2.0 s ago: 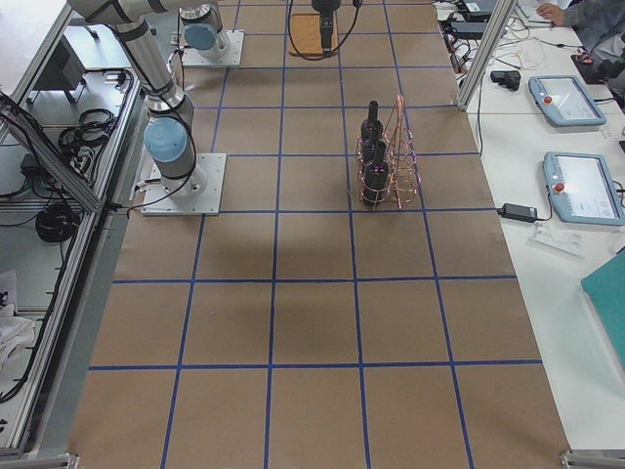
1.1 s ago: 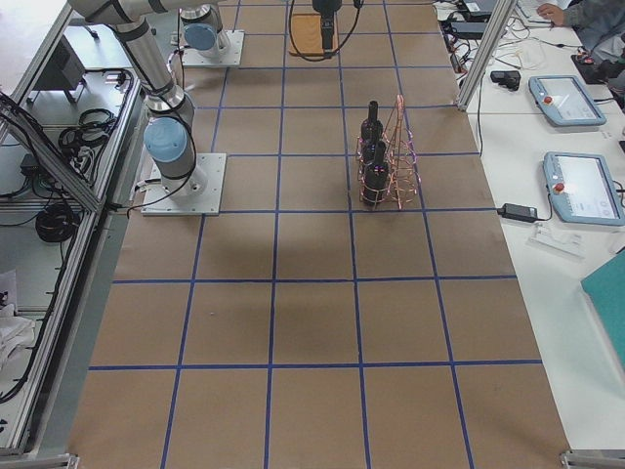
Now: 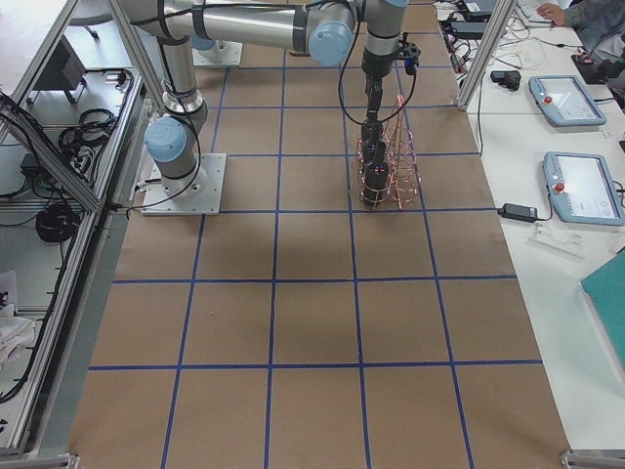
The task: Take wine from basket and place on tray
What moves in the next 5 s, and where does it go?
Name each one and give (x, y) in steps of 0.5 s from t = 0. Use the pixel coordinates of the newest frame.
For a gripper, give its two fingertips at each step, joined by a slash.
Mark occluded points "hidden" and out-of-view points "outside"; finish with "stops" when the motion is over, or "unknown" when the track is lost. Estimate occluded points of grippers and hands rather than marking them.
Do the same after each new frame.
dark wine bottle: (374, 156) (374, 156) (374, 156) (374, 154) (373, 148) (360, 128) (347, 108) (336, 95) (325, 82) (315, 71) (315, 73)
robot's right gripper: (370, 94)/(371, 116) (374, 111)/(376, 133) (376, 119)/(378, 140) (377, 129)/(378, 138) (379, 127)/(380, 134) (376, 99)/(377, 107) (346, 71)/(347, 78) (313, 67)/(312, 74) (313, 53)/(311, 58) (316, 41)/(314, 46) (316, 39)/(314, 47)

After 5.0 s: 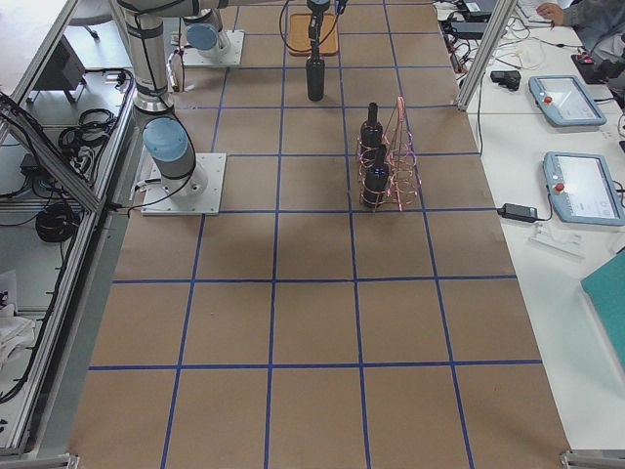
dark wine bottle: (315, 73) (315, 73) (315, 73) (315, 73) (315, 73) (315, 73) (315, 73) (315, 73) (314, 74) (317, 63) (324, 46)
robot's left gripper: outside outside outside outside (323, 7)/(320, 20) (323, 29)/(319, 42) (322, 41)/(318, 53) (320, 44)/(316, 55) (318, 48)/(316, 53) (316, 46)/(314, 51) (321, 27)/(319, 32)
robot's right gripper: (317, 39)/(314, 47) (331, 29)/(327, 46) (338, 37)/(340, 56) (335, 45)/(340, 64) stops

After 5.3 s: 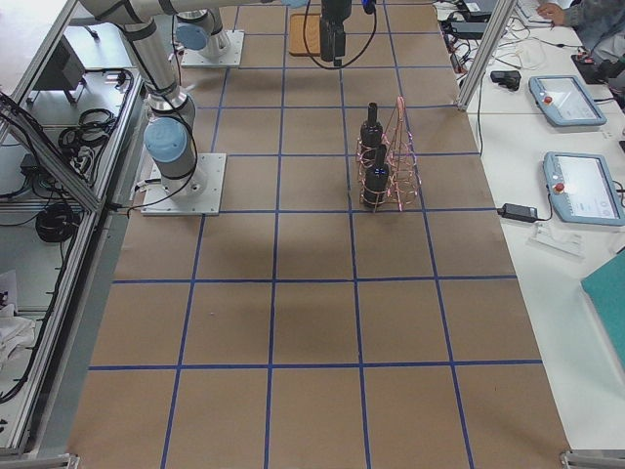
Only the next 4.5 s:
dark wine bottle: (327, 36) (323, 23) (319, 11) (316, 11) (314, 15) stops
robot's left gripper: (330, 6)/(329, 10) outside outside outside outside outside outside outside outside outside

